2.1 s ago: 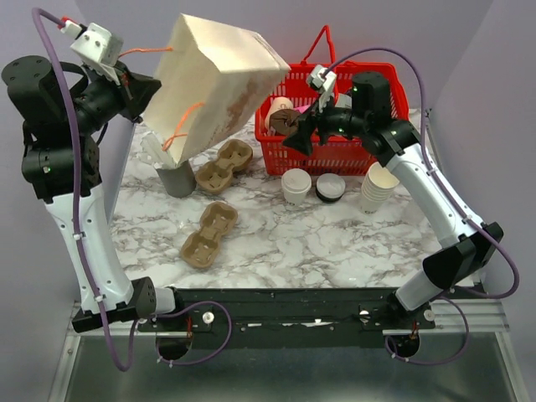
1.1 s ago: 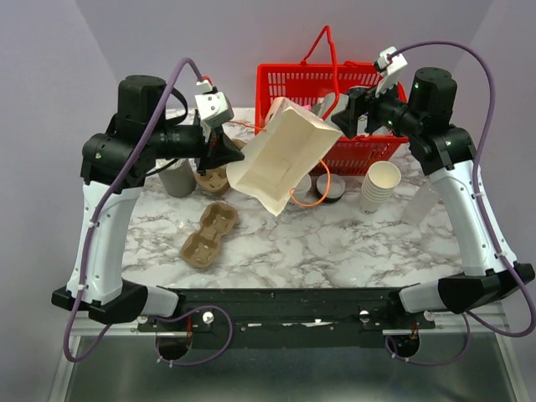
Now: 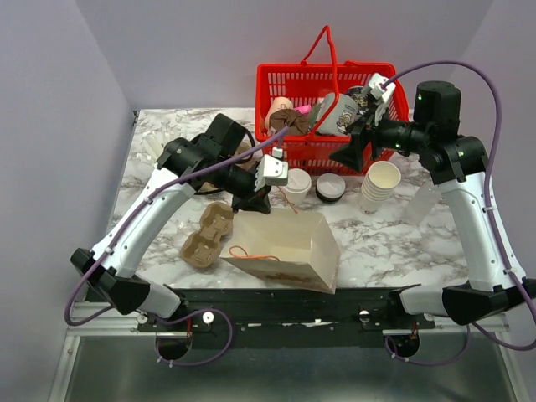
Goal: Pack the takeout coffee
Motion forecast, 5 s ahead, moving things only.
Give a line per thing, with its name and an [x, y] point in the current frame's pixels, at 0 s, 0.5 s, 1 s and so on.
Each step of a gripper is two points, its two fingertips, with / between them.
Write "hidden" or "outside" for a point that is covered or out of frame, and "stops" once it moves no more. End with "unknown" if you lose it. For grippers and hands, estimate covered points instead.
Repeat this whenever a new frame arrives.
paper bag with orange handles: [286, 249] [307, 234] [307, 234] [307, 234] [307, 233] [310, 229] [314, 229] stops
robot's left gripper: [271, 212]/[271, 212] [283, 190]/[282, 208] [260, 166]/[265, 198] [205, 188]/[223, 206] [194, 199]/[213, 216] [196, 206]/[212, 226] [194, 229]/[209, 246] [198, 228]/[213, 240] [201, 230]/[216, 239] [203, 230]/[217, 238] [206, 231]/[217, 237]
robot's right gripper: [330, 155]/[345, 130] [325, 179]/[333, 155] [328, 183]/[332, 157] [324, 201]/[323, 178] [319, 200]/[318, 188] [319, 191]/[319, 190] [329, 198]/[329, 198] stops

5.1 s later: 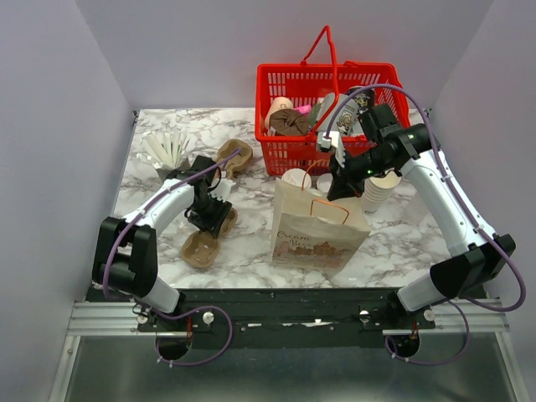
brown cardboard cup carrier: [209, 234] [210, 235] [211, 236] [212, 236] [212, 236] [213, 228] [224, 201] [271, 142] [312, 160] [312, 178] [308, 194]
robot's left gripper: [207, 231]/[218, 236] [207, 231]/[219, 237] [207, 232]/[215, 236] [209, 233]/[218, 239] [209, 235]/[218, 239] [207, 237]/[213, 241] [219, 196]/[224, 202] [270, 137]/[274, 147] [304, 160]/[305, 170] [307, 179]/[306, 189] [302, 191]/[299, 201]

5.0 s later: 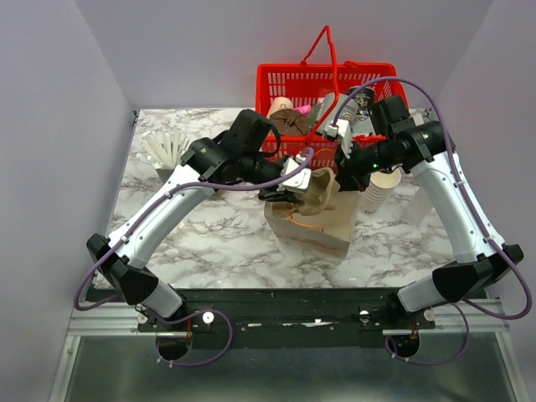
paper bag with orange handles: [313, 219] [311, 223] [309, 227] [308, 231] [309, 229] [309, 227] [309, 224] [307, 221] [302, 224] stops
brown cardboard cup carrier: [308, 194] [308, 211] hidden hidden hidden [302, 219] hidden hidden hidden hidden [299, 221]
robot's left gripper: [302, 191]/[299, 202] [305, 201]/[301, 211] [307, 199]/[302, 208] [305, 197]/[301, 206] [305, 203]/[300, 212] [304, 200]/[299, 208] [303, 201]/[298, 208] [300, 205]/[294, 213] [300, 209]/[294, 216] stops

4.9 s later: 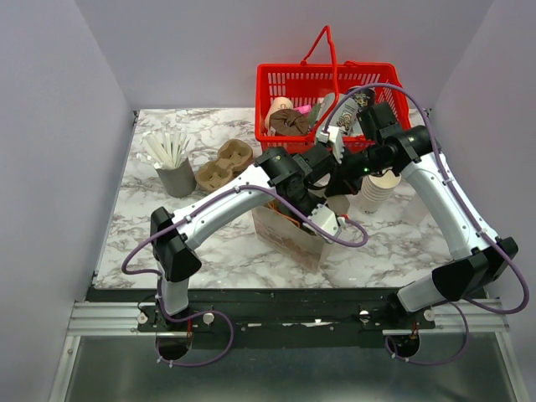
paper bag with orange handles: [301, 226] [301, 222] [301, 219] [298, 216] [287, 206] [278, 205] [298, 225] [301, 225] [303, 222] [307, 249] [310, 260]
brown cardboard cup carrier: [299, 222] [299, 219] [298, 217] [294, 214] [283, 206] [276, 203] [300, 229] [301, 231] [301, 222] [300, 241] [302, 251]
robot's left gripper: [300, 212]/[294, 220] [298, 208]/[292, 215] [298, 204]/[292, 211] [301, 200]/[289, 214] [310, 201]/[302, 221] [314, 220]/[317, 238] [256, 80]/[265, 121] [236, 133]/[253, 157] [231, 152]/[249, 174] [232, 165]/[250, 183] [233, 170]/[250, 189]
robot's right gripper: [325, 194]/[325, 194] [328, 189]/[328, 189] [327, 187]/[327, 187] [324, 186]/[324, 186] [312, 169]/[312, 169] [295, 170]/[295, 170] [325, 206]/[325, 206] [322, 203]/[322, 203] [323, 198]/[323, 198] [322, 232]/[322, 232] [323, 230]/[323, 230]

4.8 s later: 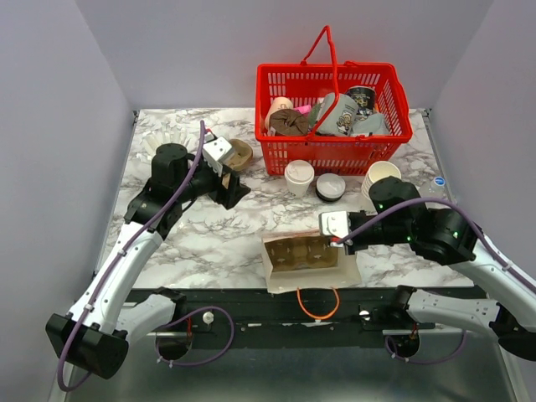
paper bag with orange handles: [308, 261] [312, 257] [306, 262] [297, 234] [296, 224] [296, 221] [280, 215] [253, 210] [229, 202] [222, 200] [219, 201]
brown cardboard cup carrier: [301, 251] [304, 250] [302, 253] [295, 238] [294, 234] hidden hidden hidden hidden hidden [223, 213]
robot's left gripper: [233, 170]/[250, 188] [232, 167]/[250, 187] [238, 177]/[253, 196] [243, 150]/[257, 177] [259, 165]/[267, 188] [279, 164]/[282, 184] [283, 176]/[283, 176] [237, 175]/[237, 175] [202, 183]/[204, 187] [195, 192]/[204, 204] [194, 183]/[207, 196]
robot's right gripper: [324, 234]/[324, 234] [325, 225]/[325, 225] [326, 237]/[326, 237] [306, 205]/[306, 205] [302, 206]/[305, 177] [304, 167]/[318, 133] [327, 133]/[350, 108] [320, 153]/[336, 132] [298, 170]/[315, 151] [290, 175]/[303, 159] [288, 182]/[294, 172]

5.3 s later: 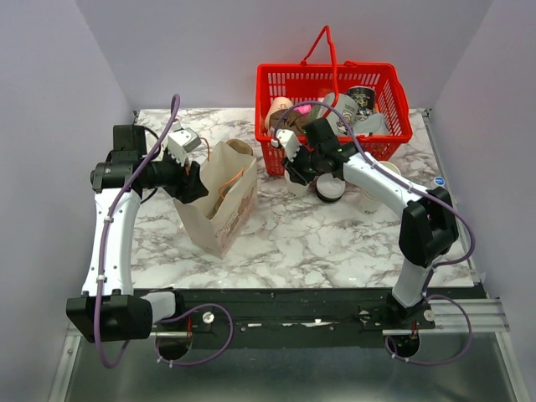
white lidded coffee cup: [298, 178] [298, 179] [302, 190] [304, 208] stops
robot's left gripper: [195, 179]/[208, 191] [195, 177]/[209, 189] [196, 177]/[210, 190] [197, 179]/[211, 192] [196, 171]/[213, 189] stops
robot's right gripper: [291, 180]/[294, 174] [293, 178]/[294, 176] [297, 187]/[298, 185] [299, 209]/[301, 204] [302, 206]/[306, 180] [302, 207]/[304, 181] [308, 211]/[302, 184] [307, 211]/[302, 186] [307, 213]/[302, 189] [306, 212]/[303, 188] [304, 210]/[302, 186]

